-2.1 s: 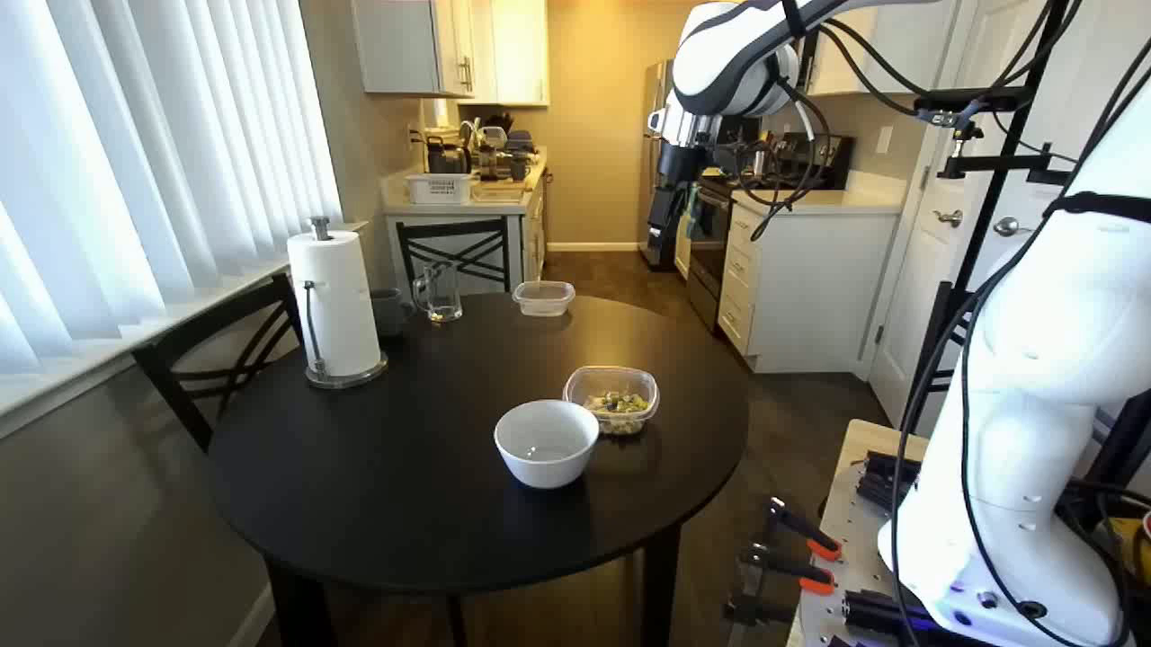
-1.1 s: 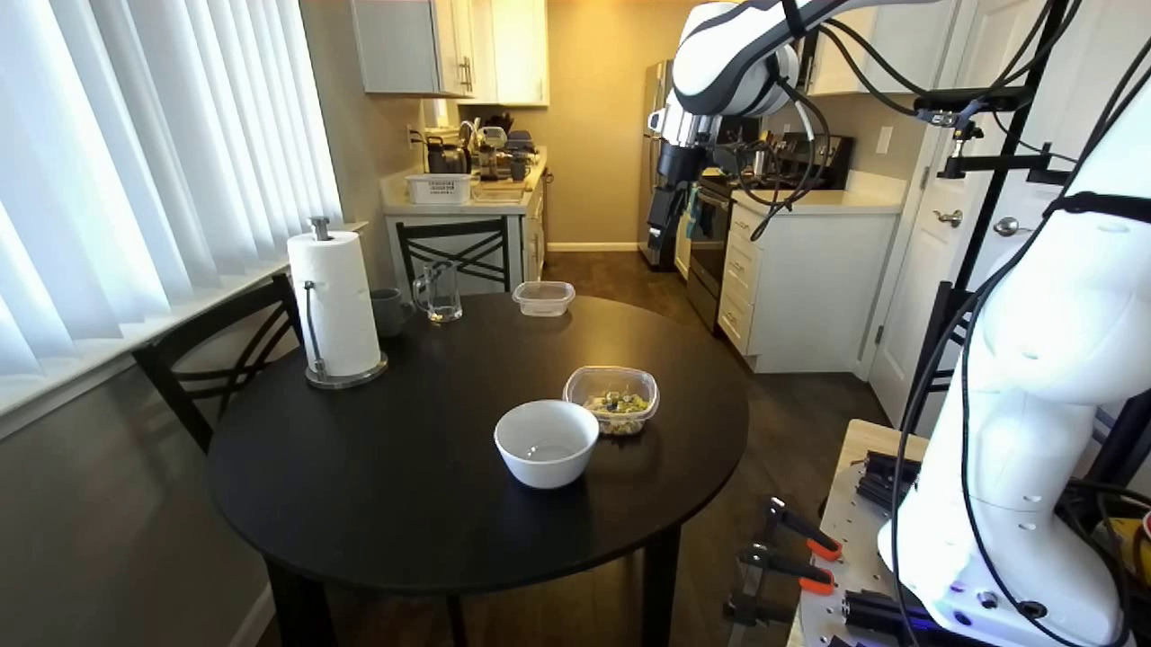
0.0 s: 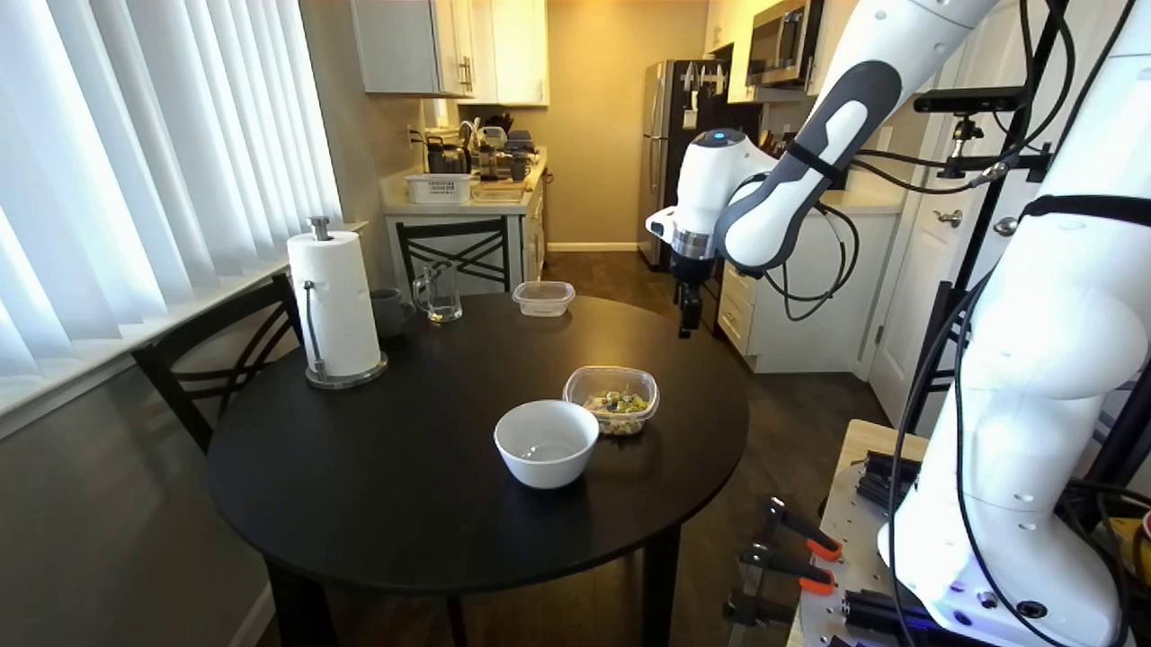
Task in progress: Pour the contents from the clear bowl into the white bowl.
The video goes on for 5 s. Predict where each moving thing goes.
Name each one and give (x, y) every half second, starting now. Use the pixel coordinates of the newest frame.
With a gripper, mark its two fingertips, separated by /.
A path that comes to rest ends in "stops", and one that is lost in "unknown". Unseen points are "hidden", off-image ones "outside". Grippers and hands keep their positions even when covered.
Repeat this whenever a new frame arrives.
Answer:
gripper: (679, 305)/(683, 336) (667, 328)/(678, 359) (657, 333)/(669, 365) (635, 359)/(643, 392) (619, 372)/(623, 402) (608, 396)/(611, 427) (602, 420)/(603, 438) (601, 417)/(601, 425) (604, 405)/(602, 428) (607, 396)/(605, 427) (615, 396)/(614, 423)

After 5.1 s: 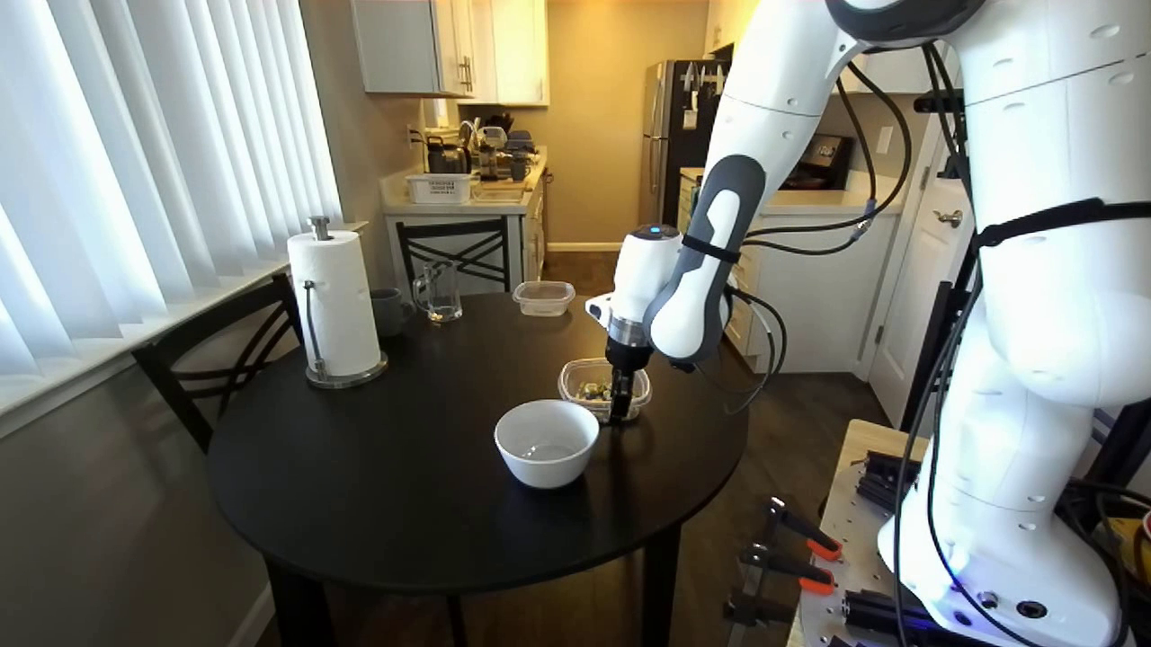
clear plastic bowl: (604, 390) (605, 386) (620, 377) (612, 364) (578, 365) (535, 375) (504, 391) (505, 386) (517, 372) (528, 359) (531, 342)
small yellow food pieces: (610, 399) (611, 397) (622, 388) (613, 377) (580, 379) (539, 391) (517, 407) (517, 406) (523, 398) (529, 390) (530, 376)
gripper: (615, 398)/(614, 422) (614, 407)/(614, 415) (618, 393)/(618, 395) (621, 374)/(621, 376) (582, 377)/(582, 379) (552, 391)/(552, 394) (531, 404)/(533, 407) (543, 423)/(545, 425) (544, 365)/(546, 367) (560, 355)/(562, 355) (561, 325)/(562, 325)

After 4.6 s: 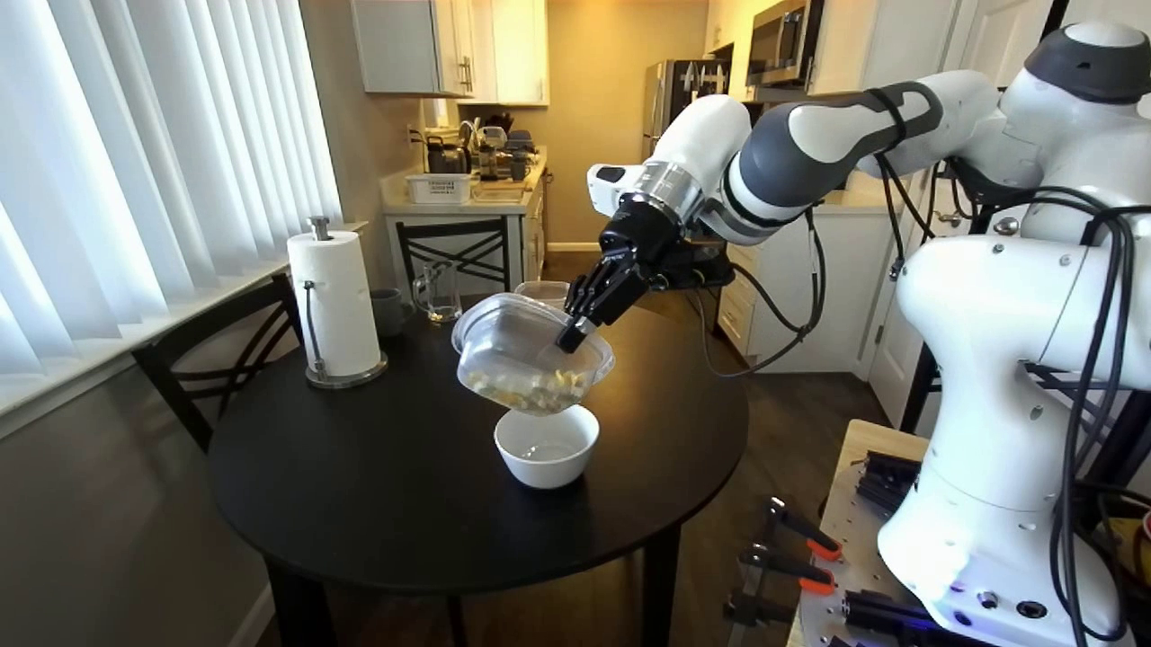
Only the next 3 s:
small yellow food pieces: (530, 388) (529, 372) (521, 379) (510, 405) (521, 420) (535, 432) (540, 435)
gripper: (561, 349)/(564, 349) (559, 319)/(560, 318) (545, 327)/(547, 326) (527, 348)/(528, 347) (526, 334)/(527, 332) (533, 331)/(535, 329) (554, 338)/(555, 336)

